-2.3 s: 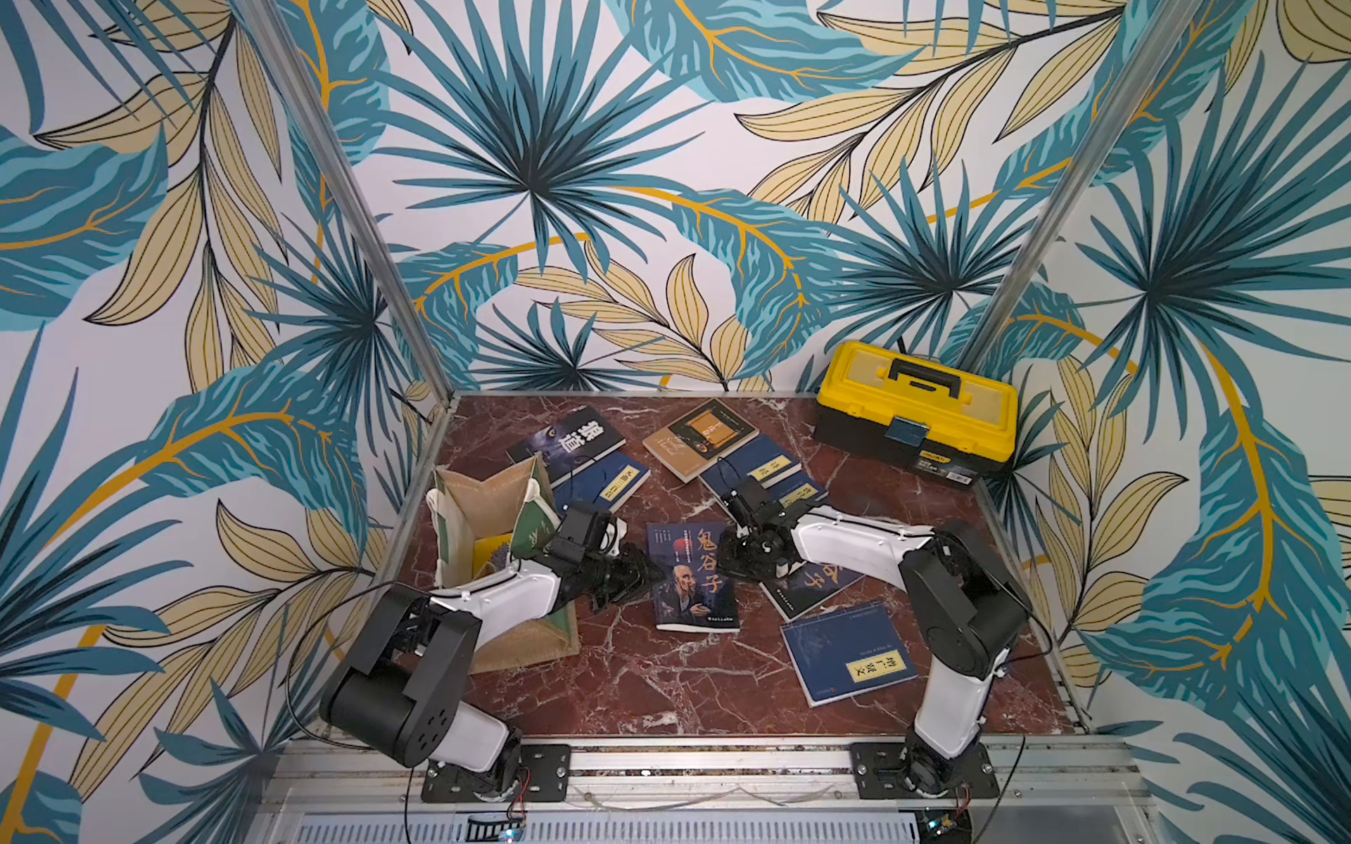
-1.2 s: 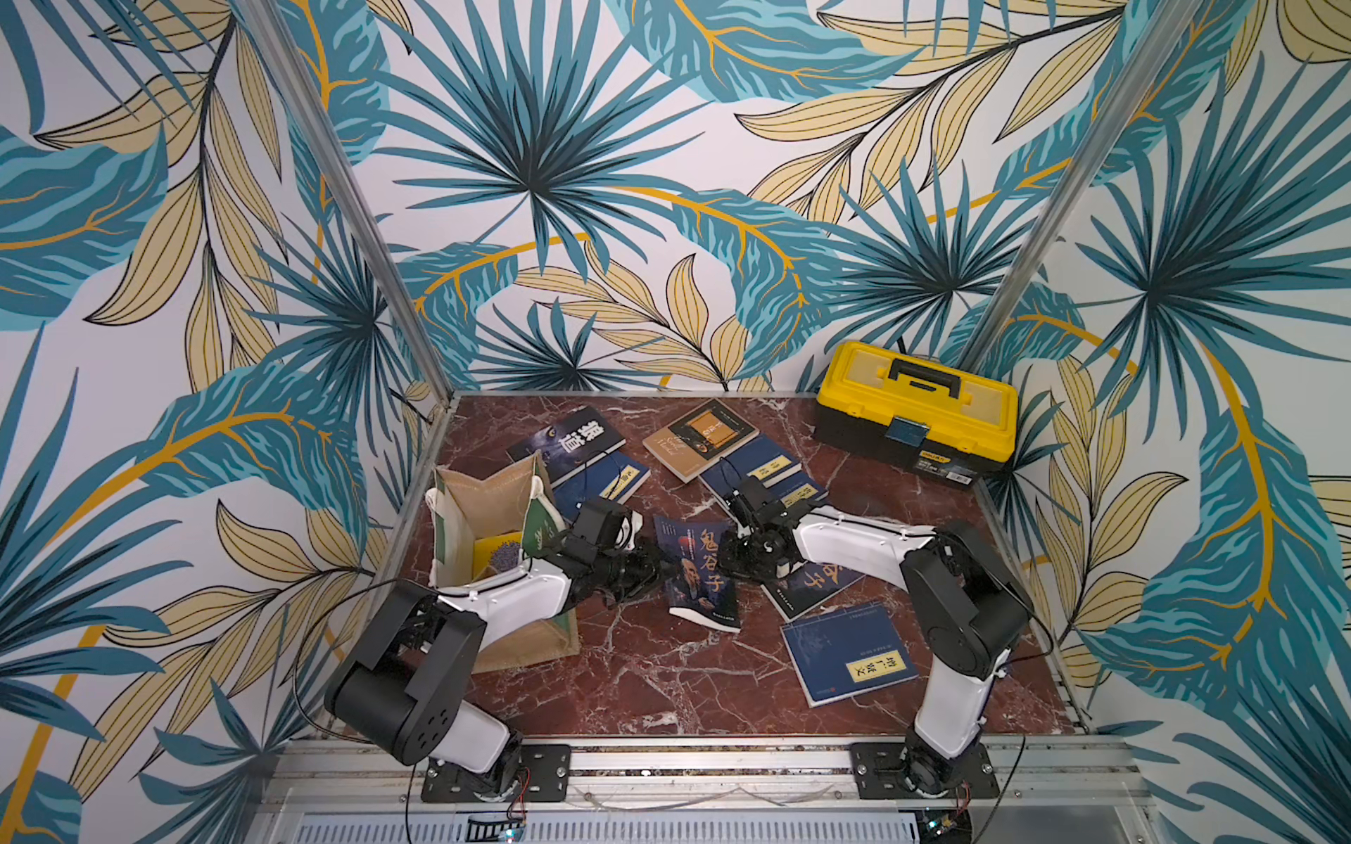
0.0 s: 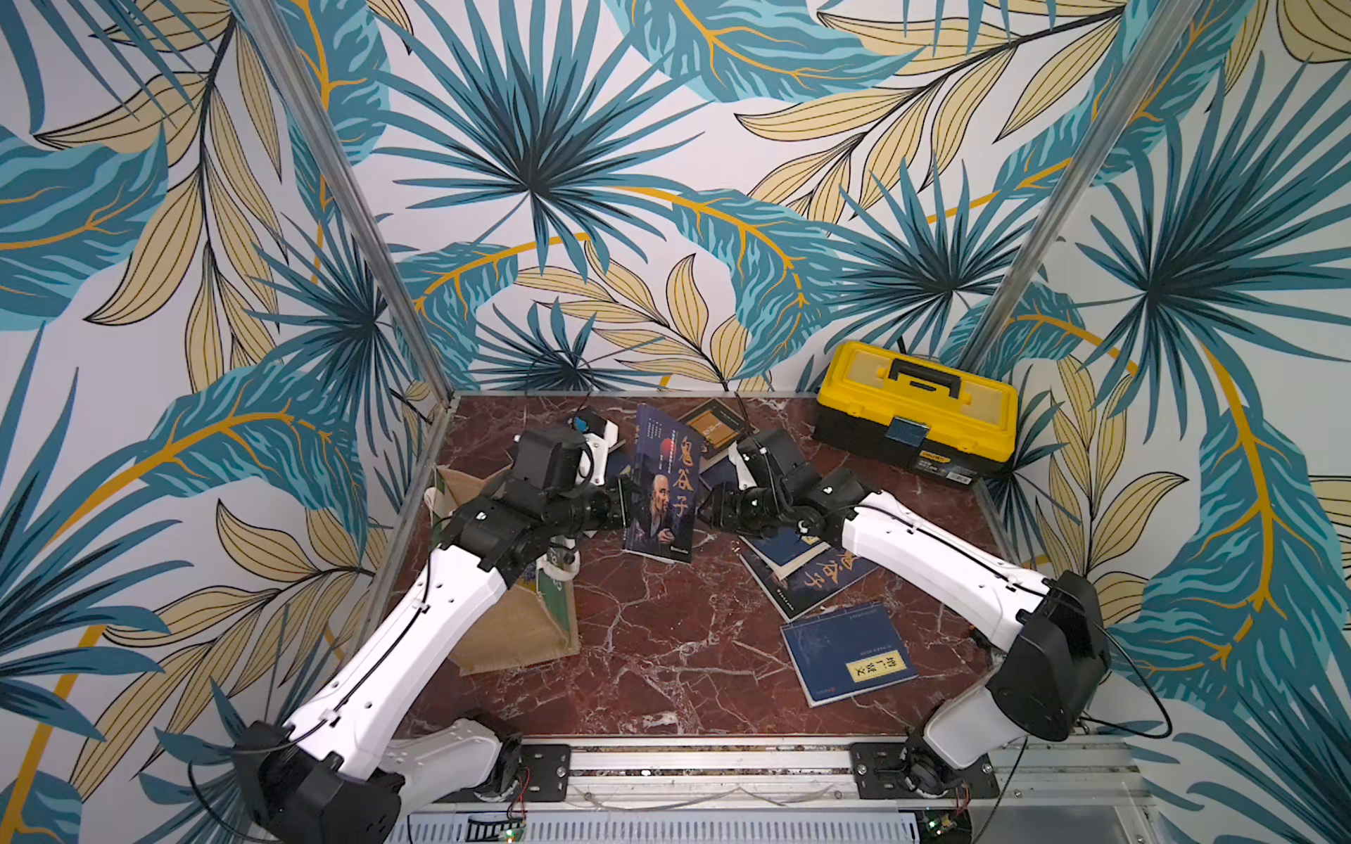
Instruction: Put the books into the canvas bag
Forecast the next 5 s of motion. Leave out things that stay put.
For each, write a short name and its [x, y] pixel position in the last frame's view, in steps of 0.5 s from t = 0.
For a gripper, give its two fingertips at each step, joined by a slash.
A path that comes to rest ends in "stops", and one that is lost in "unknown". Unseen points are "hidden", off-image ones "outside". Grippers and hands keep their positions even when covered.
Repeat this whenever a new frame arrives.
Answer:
dark book with portrait: [665, 483] [549, 463] [443, 490] [507, 490] [529, 517] [526, 531] [522, 543] [498, 546] [513, 543] [518, 548] [518, 553]
robot's left gripper: [640, 495]/[645, 494] [509, 485]/[517, 486] [438, 526]/[447, 526] [484, 512]/[493, 512] [517, 537]/[525, 537] [510, 563]/[517, 563] [496, 561]/[504, 560] [479, 568]/[487, 567] [514, 564]/[521, 563] [530, 561]/[536, 558] [519, 568]/[527, 562]
robot's right gripper: [698, 513]/[720, 518] [602, 482]/[625, 482] [532, 507]/[558, 502] [550, 528]/[565, 525] stops

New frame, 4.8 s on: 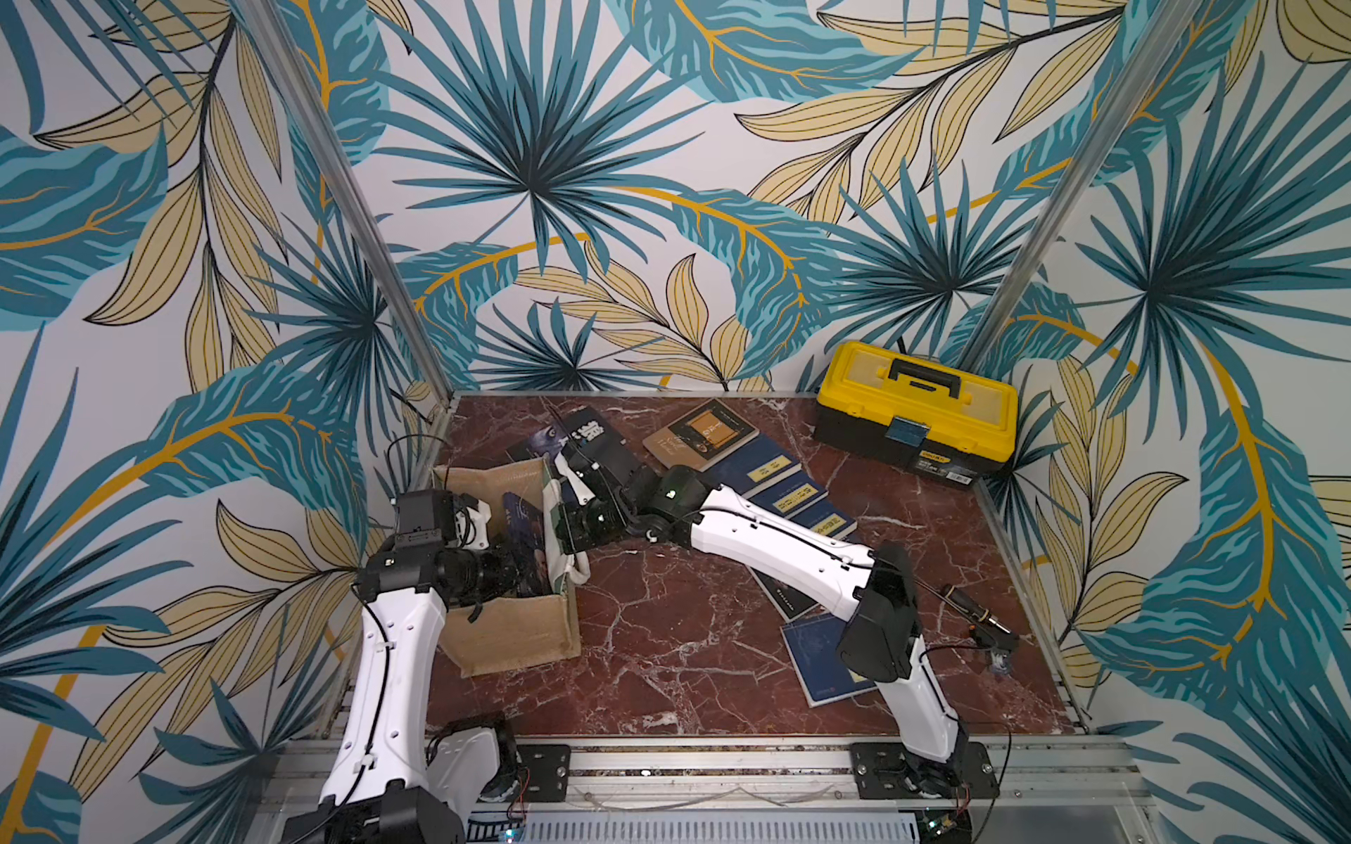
robot's left gripper: [526, 568]/[531, 565] [506, 567]/[527, 551] [501, 517]/[518, 507] [517, 542]/[533, 530] [559, 517]/[578, 513] [682, 534]/[703, 538] [735, 563]/[758, 568] [772, 571]/[794, 576] [746, 536]/[770, 539] [754, 527]/[777, 530] [754, 546]/[776, 549]
robot's right gripper: [558, 532]/[559, 532] [558, 532]/[559, 531] [558, 531]/[559, 531] [552, 531]/[570, 526] [601, 519]/[627, 512] [741, 525]/[769, 526] [834, 579]/[866, 592] [843, 610]/[874, 631] [831, 574]/[858, 593] [804, 554]/[826, 575] [803, 538]/[822, 562]

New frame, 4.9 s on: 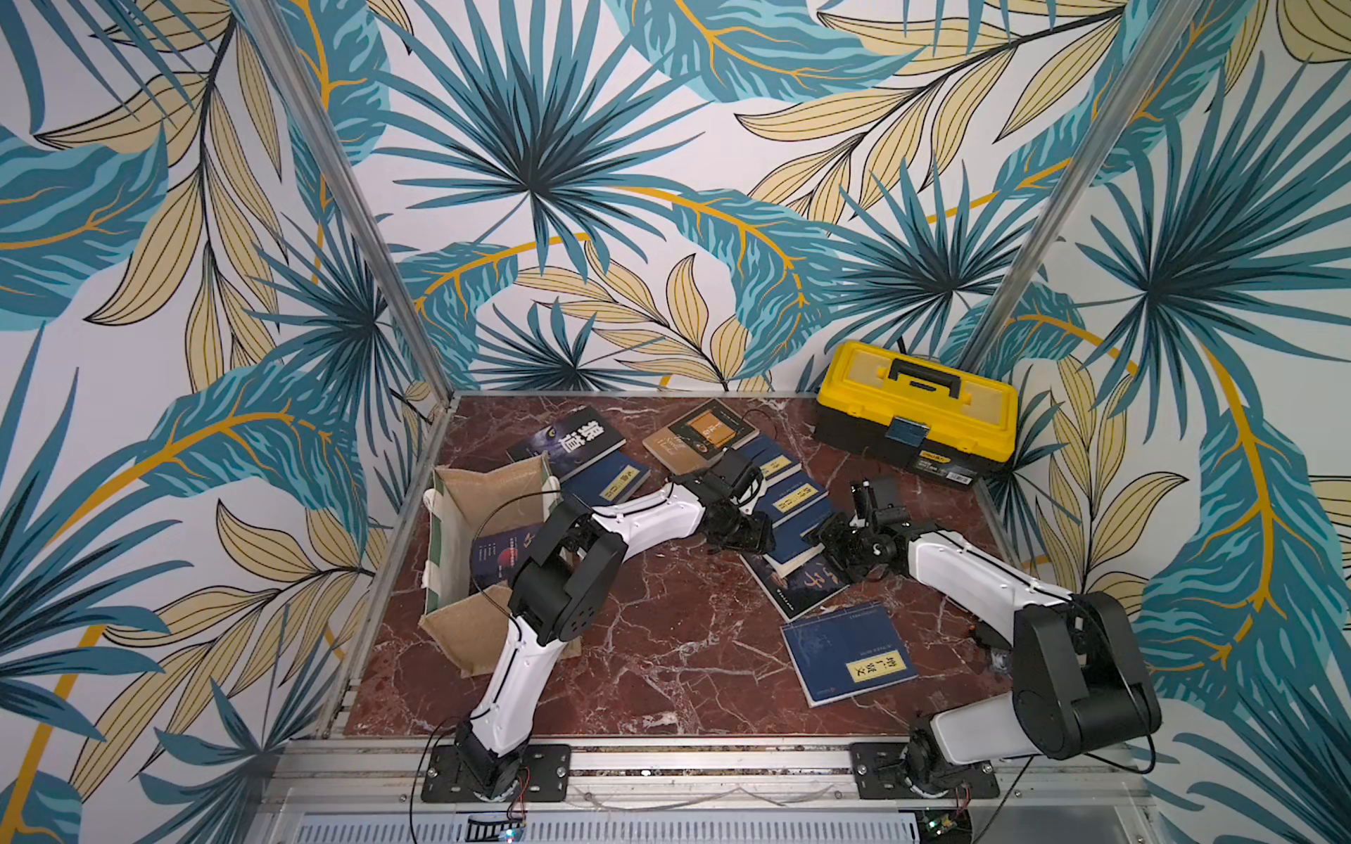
blue book with yellow label: [800, 536] [800, 536] [802, 534] [807, 533] [819, 542] [792, 536] [732, 478] [687, 468] [635, 491] [536, 539] [451, 570]
robot's left gripper: [753, 545]/[775, 548] [756, 548]/[777, 551] [761, 555]/[782, 558] [761, 560]/[783, 564] [747, 510]/[773, 515] [701, 486]/[729, 489] [666, 467]/[688, 467] [668, 478]/[674, 478] [620, 505]/[622, 505] [525, 563]/[529, 563] [447, 601]/[451, 600]
robot's right gripper: [805, 538]/[824, 562] [799, 531]/[814, 554] [807, 537]/[811, 542] [821, 537]/[823, 539] [839, 548]/[842, 550] [815, 542]/[817, 544] [762, 478]/[763, 478] [729, 479]/[729, 479] [720, 484]/[729, 488] [705, 508]/[721, 512] [635, 522]/[656, 522]

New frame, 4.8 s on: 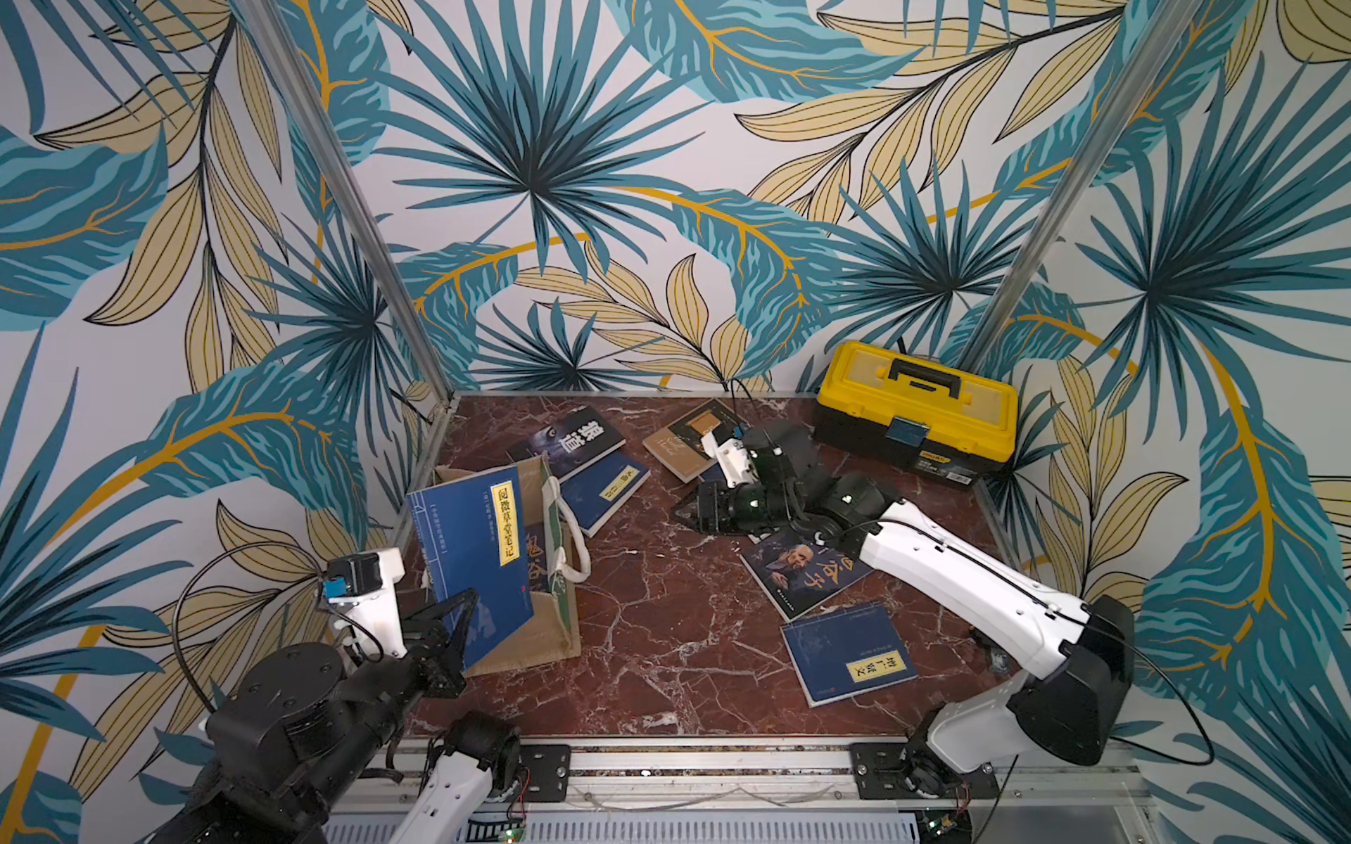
blue book with yellow label: [475, 565] [416, 576] [433, 545] [500, 486] [525, 475] [543, 497] [538, 519] [535, 528] [534, 534] [536, 540] [536, 546]
robot's left gripper: [471, 590]/[476, 590] [408, 603]/[413, 603] [422, 580]/[427, 579] [491, 504]/[496, 504] [514, 486]/[519, 486] [525, 510]/[529, 510] [523, 541]/[527, 540] [533, 559]/[537, 559] [537, 548]/[541, 547] [541, 550]/[544, 549] [519, 556]/[543, 548]
robot's right gripper: [670, 514]/[689, 515] [586, 523]/[608, 521] [544, 519]/[567, 518] [546, 523]/[557, 522] [556, 524]/[556, 524] [576, 523]/[576, 523] stops

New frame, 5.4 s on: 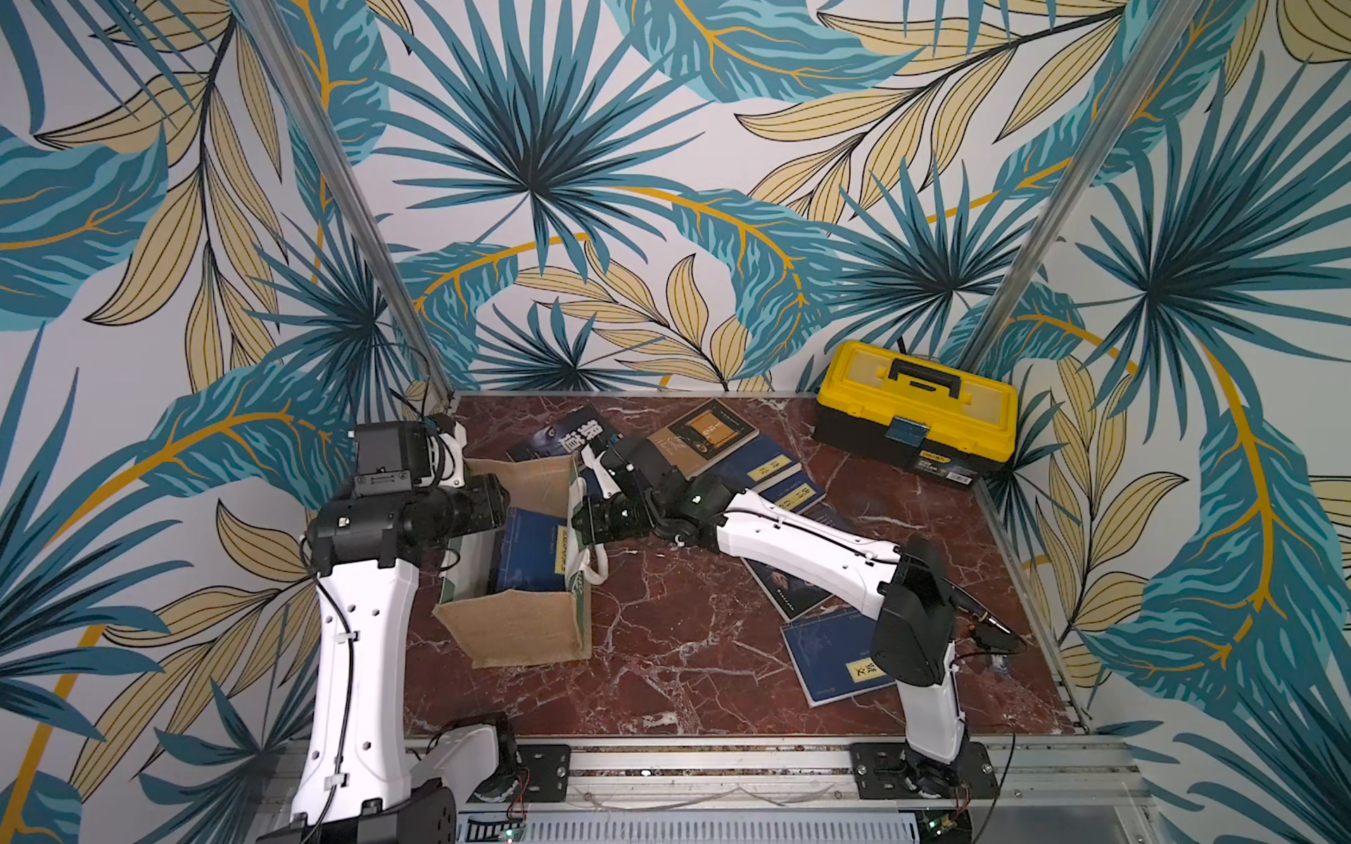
blue book with yellow label: [849, 652] [849, 652] [849, 652] [849, 652] [849, 652] [849, 652] [836, 646] [820, 637] [798, 622] stops
dark book with portrait: [808, 563] [808, 563] [808, 563] [808, 563] [808, 563] [808, 563] [808, 563] [802, 558] [773, 537] [764, 531] [762, 530]
blue book with yellow label: [775, 502] [775, 502] [775, 502] [775, 502] [775, 502] [775, 502] [775, 502] [771, 502] [749, 485] stops
robot's left gripper: [473, 505]/[507, 497] [511, 512]/[531, 506] [582, 519]/[602, 520] [687, 539]/[706, 547] [753, 596]/[776, 611] [795, 604]/[817, 618] [816, 613]/[837, 621] [799, 606]/[823, 615] [750, 610]/[775, 617] [719, 603]/[745, 606] [730, 629]/[755, 632]
robot's right gripper: [575, 520]/[575, 520] [573, 514]/[585, 513] [643, 496]/[665, 496] [789, 576]/[814, 588] [861, 638]/[891, 662] [857, 659]/[893, 687] [831, 654]/[864, 683] [821, 646]/[853, 670] [796, 630]/[825, 645] stops

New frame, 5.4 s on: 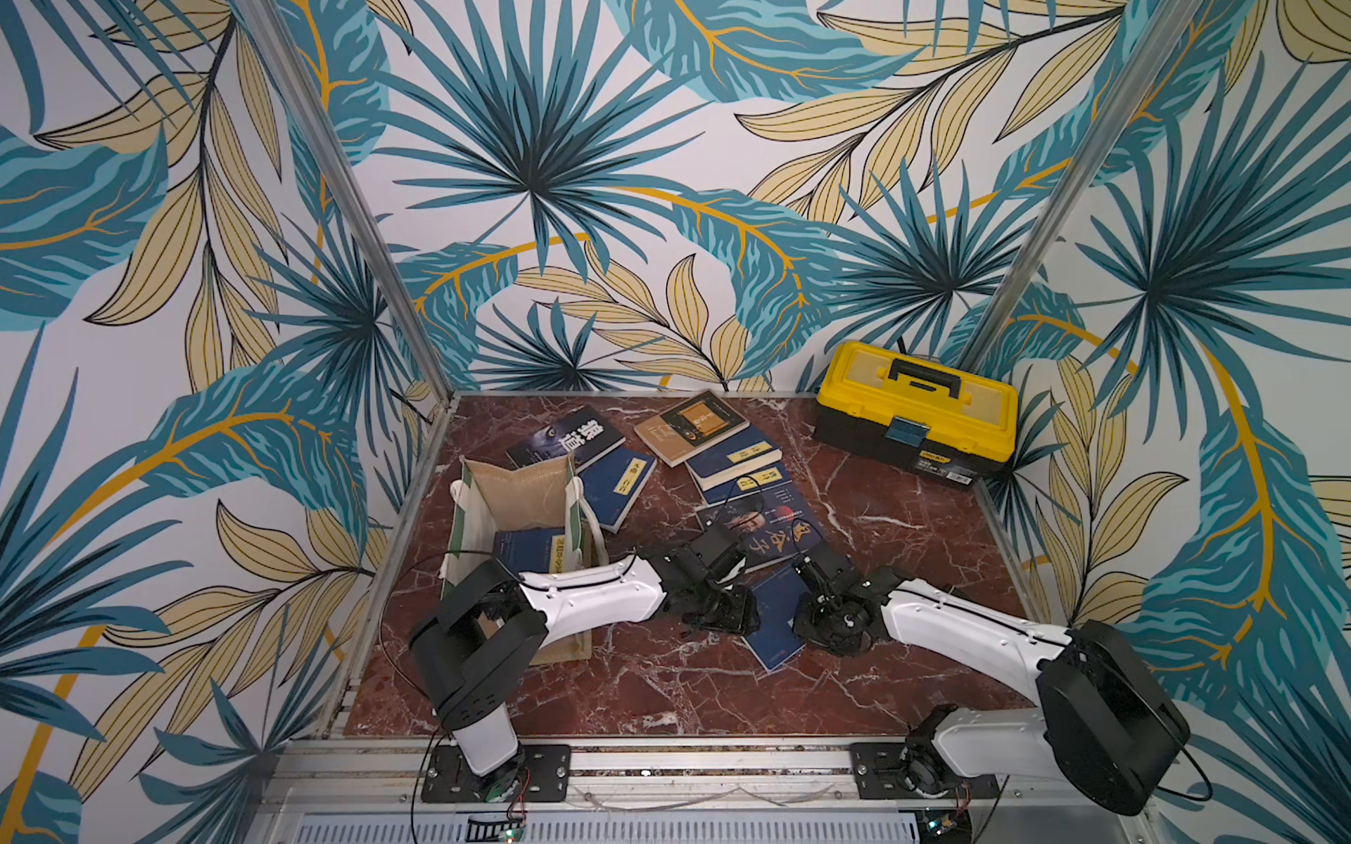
blue book with yellow label: [790, 616] [785, 614] [777, 618] [783, 616] [777, 593] [743, 532] [709, 471] [704, 481] [710, 497] [677, 506] [633, 513]
robot's left gripper: [732, 621]/[757, 624] [720, 603]/[743, 605] [741, 614]/[759, 615] [767, 619]/[774, 619] [757, 595]/[760, 596] [694, 512]/[697, 512] [683, 501]/[685, 501] [676, 513]/[678, 512] [674, 509]/[678, 507] [674, 503]/[676, 502] [614, 517]/[617, 517]
robot's right gripper: [799, 633]/[816, 640] [802, 634]/[815, 641] [800, 633]/[812, 639] [798, 630]/[810, 636] [800, 598]/[821, 609] [761, 517]/[782, 524] [733, 491]/[743, 496] [725, 488]/[725, 489] [735, 503]/[736, 504] [725, 499]/[726, 500] [691, 502]/[701, 505]

